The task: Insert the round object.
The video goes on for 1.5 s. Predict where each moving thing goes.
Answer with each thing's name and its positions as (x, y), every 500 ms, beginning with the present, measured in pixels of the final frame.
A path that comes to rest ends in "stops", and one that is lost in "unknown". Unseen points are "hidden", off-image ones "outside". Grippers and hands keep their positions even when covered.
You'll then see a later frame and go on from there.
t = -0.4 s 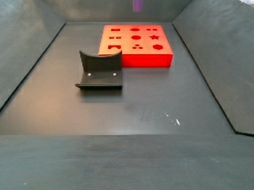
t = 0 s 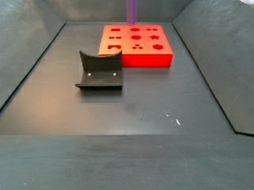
purple round peg: (132, 12) (127, 17) (134, 18) (137, 19)

